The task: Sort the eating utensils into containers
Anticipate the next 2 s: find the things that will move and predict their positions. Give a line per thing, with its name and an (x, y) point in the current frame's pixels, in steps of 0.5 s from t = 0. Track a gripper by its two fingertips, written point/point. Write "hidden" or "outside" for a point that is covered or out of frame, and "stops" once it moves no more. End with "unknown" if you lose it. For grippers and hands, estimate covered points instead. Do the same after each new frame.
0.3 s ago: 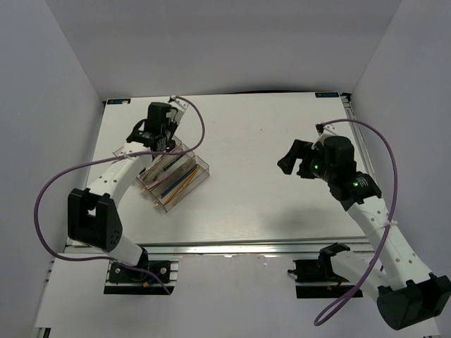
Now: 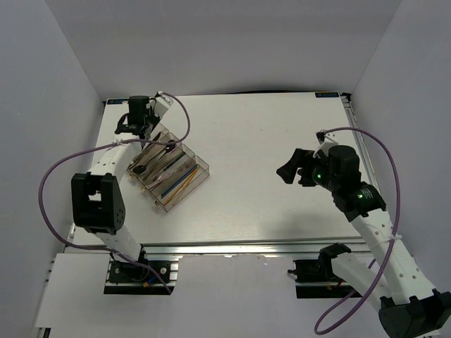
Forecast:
robot's left gripper: (143, 124)/(143, 124) (138, 133)/(138, 133) (136, 137)/(142, 142) (126, 121)/(141, 128) (74, 131)/(103, 118)
robot's right gripper: (278, 170)/(297, 171) (277, 174)/(296, 174) (277, 173)/(297, 172) (277, 172)/(297, 171) (294, 162)/(318, 163)

